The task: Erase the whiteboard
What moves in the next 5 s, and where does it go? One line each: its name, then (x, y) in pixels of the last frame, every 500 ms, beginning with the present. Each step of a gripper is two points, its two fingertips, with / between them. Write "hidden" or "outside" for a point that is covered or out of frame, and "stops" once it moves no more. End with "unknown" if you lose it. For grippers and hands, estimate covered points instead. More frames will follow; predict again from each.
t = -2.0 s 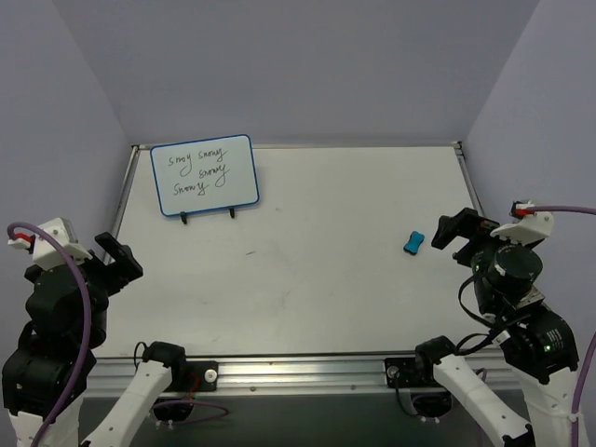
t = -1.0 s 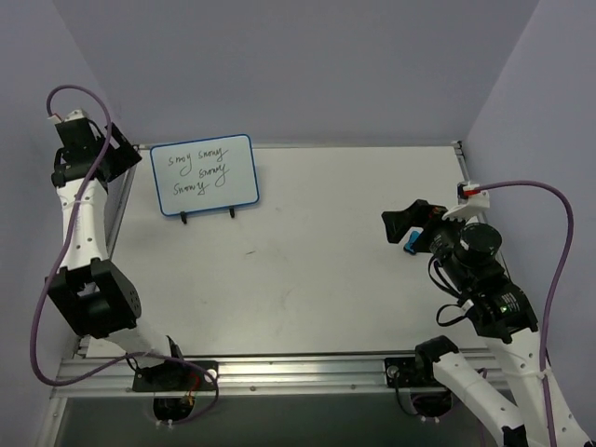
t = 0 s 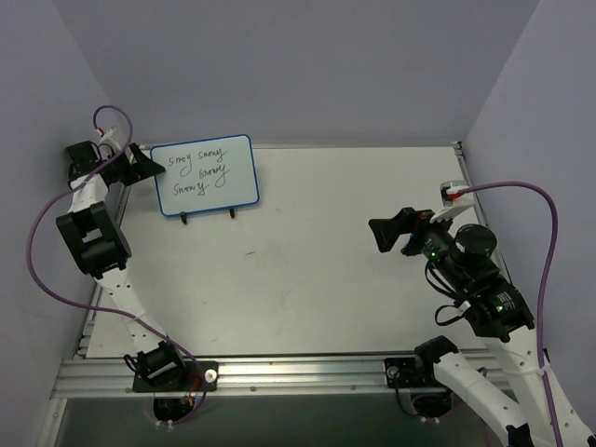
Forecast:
robot's left gripper: (149, 173)/(163, 167) (159, 162)/(168, 161) (166, 165)/(167, 165) (165, 160)/(165, 160) (166, 162)/(166, 162) (164, 160)/(164, 160) (161, 154)/(161, 154) (162, 165)/(162, 165) (164, 169)/(164, 169) (178, 175)/(178, 175) (170, 183)/(170, 183)
robot's right gripper: (372, 221)/(403, 217) (365, 220)/(396, 216) (361, 222)/(391, 217) (360, 222)/(390, 216) (360, 222)/(390, 216) (360, 222)/(390, 216) (360, 222)/(390, 216) (363, 222)/(393, 216) (367, 223)/(398, 216) (370, 225)/(401, 217) (369, 228)/(400, 220)

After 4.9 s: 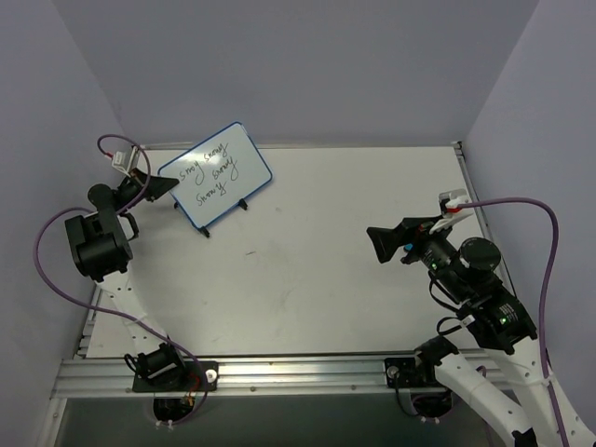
blue-framed whiteboard: (215, 175) (204, 182) stops
blue bone-shaped eraser: (413, 243) hidden hidden (413, 243) (413, 243) (412, 244) (403, 239) (310, 203) (235, 196) (201, 193) (182, 184)
robot's left gripper: (177, 179)/(177, 179) (166, 187)/(166, 187) (166, 187)/(166, 187) (166, 187)/(166, 187) (166, 187)/(166, 187) (172, 185)/(173, 185) (172, 186)/(173, 186) (168, 189)/(169, 189) stops
robot's right gripper: (370, 228)/(400, 220) (366, 219)/(398, 218) (412, 214)/(441, 227) (409, 233)/(431, 244) (410, 239)/(424, 246) (411, 244)/(418, 248) (407, 242)/(413, 245) (316, 205)/(323, 205) (229, 201)/(235, 197) (197, 198)/(202, 193) (175, 183)/(180, 179)

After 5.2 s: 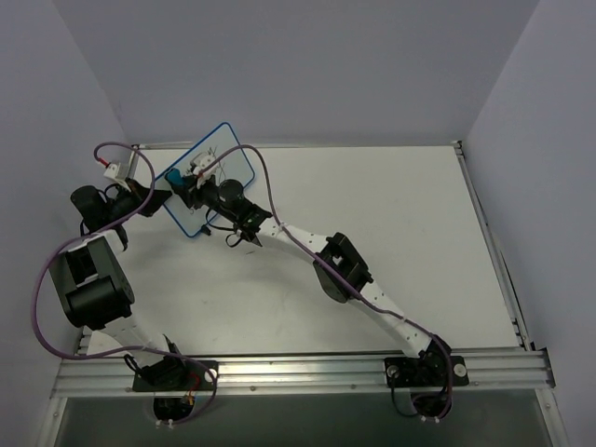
blue-framed whiteboard: (204, 180) (206, 179) (210, 176) (206, 177) (201, 178) (200, 178) (200, 178) (197, 179) (198, 178) (195, 176) (188, 179)
blue bone-shaped eraser: (175, 180) (182, 184) (193, 185) (184, 177) (180, 179) (183, 180) (205, 174) (194, 194) (183, 182) (225, 201) (233, 168)
robot's left gripper: (168, 192)/(169, 192) (175, 191)/(176, 191) (179, 191)/(180, 191) (176, 194)/(177, 195) (173, 198)/(174, 198) (173, 198)/(174, 198) (174, 199)/(175, 199) (173, 202)/(174, 202) (173, 201)/(175, 201) (174, 202)/(175, 202) (171, 211)/(173, 211)
robot's right gripper: (173, 185)/(178, 180) (183, 193)/(188, 189) (197, 189)/(201, 185) (182, 179)/(186, 175) (176, 189)/(180, 184) (178, 181)/(182, 177) (204, 175)/(208, 172) (192, 200)/(196, 197) (180, 186)/(184, 183) (222, 205)/(226, 203) (231, 171)/(235, 169)

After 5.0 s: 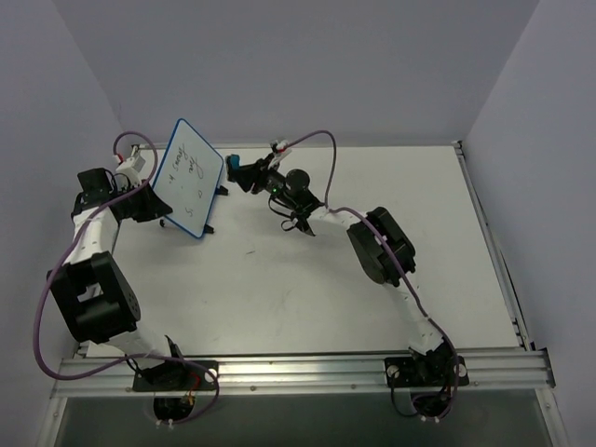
blue-framed whiteboard: (188, 179) (194, 184) (201, 189) (225, 191) (234, 188) stops
blue bone-shaped eraser: (233, 168) (242, 174) (251, 181) (251, 182) (219, 187) (216, 180) (229, 154) (242, 159) (228, 184) (222, 186) (240, 169)
robot's left gripper: (171, 211)/(173, 210) (172, 215)/(173, 215) (180, 218)/(181, 218) (202, 220)/(203, 220) (208, 216)/(209, 216) stops
robot's right gripper: (231, 171)/(235, 169) (242, 187)/(246, 185) (250, 185)/(254, 182) (258, 185)/(262, 182) (220, 192)/(224, 189) (215, 186)/(219, 182) (229, 157)/(233, 154) (243, 160)/(247, 158) (225, 191)/(229, 188) (220, 191)/(224, 188) (239, 171)/(242, 169)

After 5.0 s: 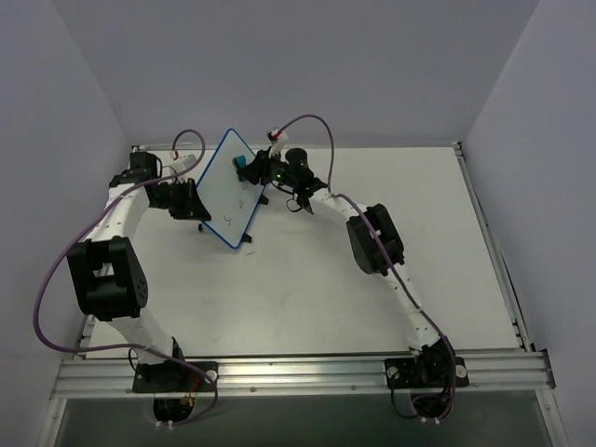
blue bone-shaped eraser: (239, 168) (247, 187) (234, 210) (234, 201) (245, 179) (240, 188) (213, 199) (221, 221) (233, 231) (230, 216) (234, 189)
robot's right gripper: (238, 171)/(242, 169) (247, 188)/(250, 187) (231, 217)/(235, 214) (233, 202)/(236, 200) (244, 179)/(247, 178) (242, 188)/(245, 186) (209, 204)/(213, 201) (215, 221)/(219, 219) (236, 235)/(240, 234) (228, 221)/(232, 220) (226, 186)/(230, 186)

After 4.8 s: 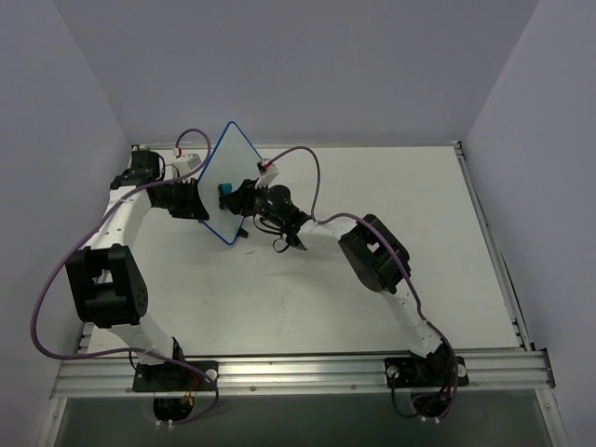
blue-framed whiteboard: (231, 183) (232, 189) (234, 193) (233, 193) (231, 193) (228, 195) (225, 196) stops
blue bone-shaped eraser: (224, 196) (253, 175) (301, 164) (392, 210) stops
robot's left gripper: (209, 217)/(210, 217) (208, 220)/(209, 220) (208, 223)/(209, 223) (206, 223)/(210, 223) (204, 223)/(212, 223) (199, 224)/(211, 223) (195, 231)/(212, 230) (190, 230)/(214, 228) (176, 228)/(202, 225) (109, 230)/(150, 222) (86, 270)/(131, 258)
robot's right gripper: (222, 198)/(227, 197) (254, 177)/(258, 177) (295, 146)/(300, 147) (390, 211)/(395, 213) (383, 209)/(406, 216) (382, 206)/(409, 214) (378, 204)/(405, 212) (375, 205)/(402, 212) (370, 203)/(398, 209) (364, 181)/(400, 184) (435, 212)/(477, 223)

